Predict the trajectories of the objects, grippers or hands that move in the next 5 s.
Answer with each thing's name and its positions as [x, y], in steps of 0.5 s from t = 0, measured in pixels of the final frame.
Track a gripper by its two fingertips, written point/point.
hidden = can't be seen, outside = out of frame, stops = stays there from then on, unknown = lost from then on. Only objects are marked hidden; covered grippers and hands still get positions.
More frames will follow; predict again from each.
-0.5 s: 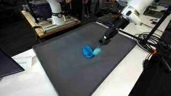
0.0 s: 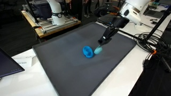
light teal balloon: [98, 50] [98, 50] [98, 50] [99, 50] [99, 51] [99, 51] [100, 50] [99, 50] [96, 51] [94, 50] [94, 50]
gripper: [102, 41]/[105, 40] [100, 42]/[104, 40] [99, 42]/[103, 40] [98, 43]/[103, 40] [97, 45]/[102, 41] [96, 47]/[101, 43] [97, 45]/[101, 40] [96, 45]/[101, 41] [91, 47]/[96, 43] [88, 48]/[93, 44] [86, 48]/[91, 44]

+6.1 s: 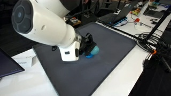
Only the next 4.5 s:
light teal balloon: [95, 50] [95, 52] [94, 53] [91, 47] [83, 40] [80, 30] [78, 21] [77, 11] [79, 6] [81, 4]
gripper: [86, 51]/[90, 46] [86, 53]/[91, 48] [86, 53]/[91, 48] [83, 45]/[88, 40] [77, 34]/[82, 30] [75, 23]/[80, 20] [73, 10]/[78, 8] outside outside outside

